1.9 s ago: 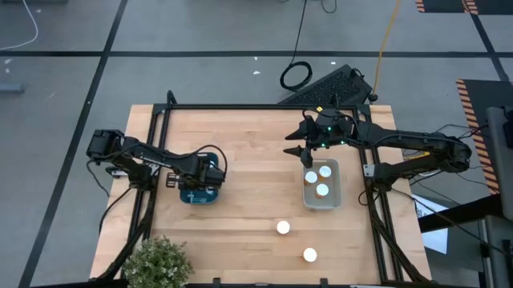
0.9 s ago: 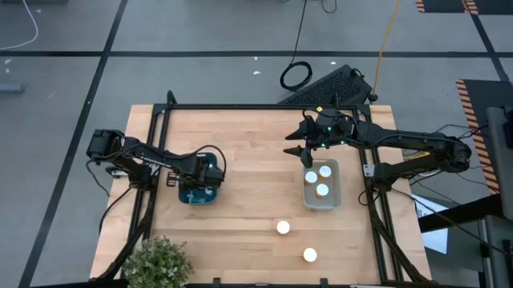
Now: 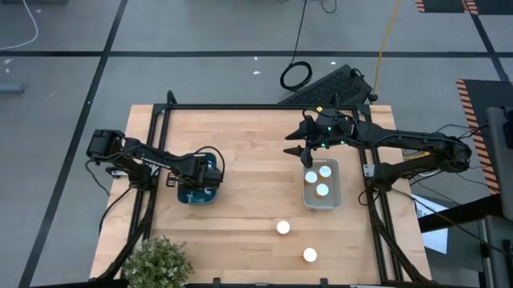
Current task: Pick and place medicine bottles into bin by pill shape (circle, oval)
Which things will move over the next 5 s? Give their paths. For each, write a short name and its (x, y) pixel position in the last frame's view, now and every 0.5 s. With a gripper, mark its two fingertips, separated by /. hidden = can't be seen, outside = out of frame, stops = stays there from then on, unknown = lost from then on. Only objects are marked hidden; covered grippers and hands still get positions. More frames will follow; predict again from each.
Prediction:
small blue medicine bottle with white cap: (192, 191) (192, 191) (192, 191) (193, 191) (195, 190) (195, 186) hidden hidden (270, 97) (277, 98) (280, 99)
robot's left gripper: (188, 186)/(195, 186) (188, 185)/(195, 186) (189, 185)/(195, 186) (191, 186)/(197, 187) (193, 184)/(198, 185) (193, 179)/(199, 180) (212, 159)/(219, 161) (250, 117)/(255, 118) (269, 83)/(273, 85) (281, 93)/(284, 94) (281, 92)/(285, 93)
robot's right gripper: (284, 150)/(286, 139) (284, 150)/(286, 139) (284, 150)/(286, 139) (284, 150)/(286, 139) (284, 150)/(286, 139) (284, 150)/(286, 139) (279, 146)/(281, 136) (277, 129)/(276, 123) (281, 110)/(278, 108) (280, 108)/(277, 105) (277, 107)/(276, 105)

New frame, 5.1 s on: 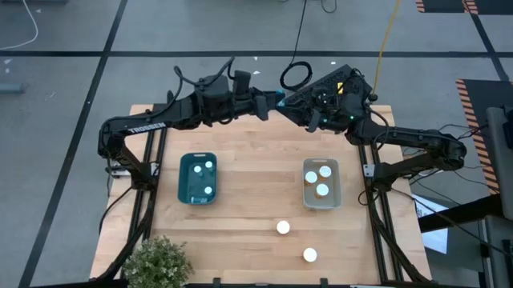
small blue medicine bottle with white cap: (280, 99) (277, 110) (277, 130) (278, 136) (279, 135) (280, 135) (280, 135) (281, 136) (281, 137) (281, 138) (281, 130)
robot's left gripper: (281, 92)/(285, 94) (276, 95)/(281, 99) (267, 121)/(272, 127) (275, 134)/(278, 139) (277, 133)/(280, 137) (277, 130)/(281, 136) (277, 129)/(281, 136) (276, 126)/(283, 134) (280, 130)/(285, 137) (282, 132)/(284, 136) (282, 128)/(283, 131)
robot's right gripper: (277, 107)/(276, 105) (277, 114)/(276, 113) (279, 142)/(278, 141) (280, 145)/(279, 144) (280, 145)/(279, 143) (280, 146)/(279, 145) (280, 147)/(279, 145) (280, 147)/(279, 145) (280, 147)/(279, 145) (280, 147)/(279, 145) (281, 143)/(279, 141)

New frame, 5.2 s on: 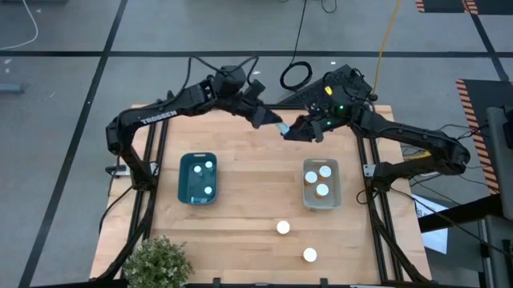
small blue medicine bottle with white cap: (281, 127) (281, 94) (281, 71) (283, 53) (286, 55) (290, 57) (291, 59) (290, 64) (282, 85) (278, 101) (277, 108)
robot's left gripper: (280, 119)/(282, 121) (277, 89)/(278, 90) (275, 53)/(276, 54) (278, 51)/(278, 52) (278, 48)/(279, 50) (282, 53)/(283, 54) (283, 56)/(285, 57) (285, 60)/(288, 63) (282, 75)/(281, 79) (273, 102)/(277, 107) (272, 112)/(276, 118)
robot's right gripper: (284, 138)/(281, 134) (287, 124)/(283, 120) (303, 75)/(300, 68) (306, 59)/(302, 53) (298, 56)/(294, 51) (293, 60)/(291, 55) (292, 60)/(291, 56) (292, 60)/(291, 57) (288, 69)/(287, 66) (280, 96)/(279, 95) (279, 104)/(278, 102)

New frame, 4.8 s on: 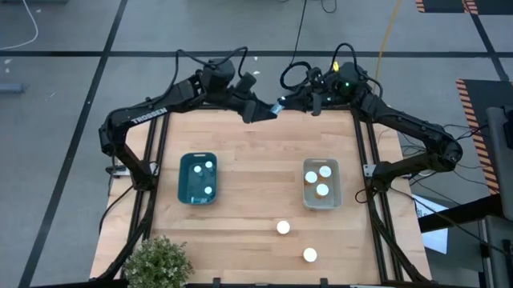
small blue medicine bottle with white cap: (277, 107) (277, 108) (277, 109) (278, 108) (280, 104) (283, 92) (286, 83) stops
robot's left gripper: (273, 110)/(276, 117) (272, 112)/(275, 117) (276, 115)/(279, 120) (277, 115)/(279, 118) (277, 114)/(279, 116) (285, 94)/(286, 97) stops
robot's right gripper: (280, 102)/(278, 100) (279, 104)/(278, 102) (279, 105)/(278, 103) (279, 105)/(278, 103) (284, 100)/(283, 97) (284, 102)/(282, 97) (284, 93)/(283, 88) (285, 88)/(283, 83) stops

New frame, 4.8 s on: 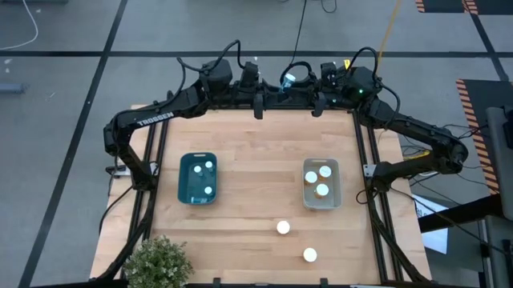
small blue medicine bottle with white cap: (287, 84) (287, 84) (285, 91) (283, 101) (281, 125) (279, 140) (279, 141) stops
robot's left gripper: (288, 92)/(289, 96) (288, 92)/(289, 96) (287, 97)/(289, 102) (261, 106)/(264, 114) (261, 110)/(265, 120) (274, 122)/(277, 138) (279, 134)/(282, 151) (278, 136)/(280, 148) stops
robot's right gripper: (284, 89)/(283, 85) (283, 89)/(283, 86) (283, 89)/(283, 86) (281, 102)/(281, 99) (279, 134)/(279, 130) (277, 147)/(277, 143) stops

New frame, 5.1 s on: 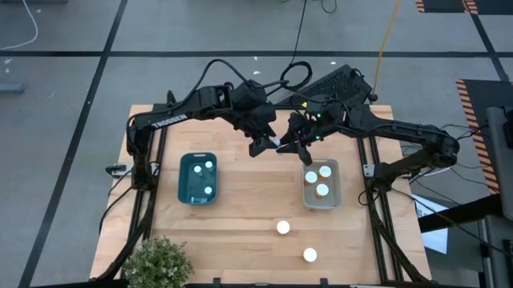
robot's left gripper: (275, 136)/(276, 147) (275, 137)/(277, 149) (275, 137)/(277, 148) (276, 140)/(277, 147) (276, 140)/(277, 146) (271, 142)/(273, 147) (242, 152)/(246, 157) (225, 160)/(230, 165) (207, 165)/(211, 170) (206, 173)/(210, 178) (206, 175)/(210, 180)
robot's right gripper: (277, 151)/(276, 146) (275, 151)/(275, 146) (275, 151)/(275, 146) (275, 151)/(275, 146) (275, 151)/(275, 146) (277, 151)/(276, 139) (289, 140)/(290, 128) (290, 139)/(292, 128) (288, 136)/(290, 125) stops

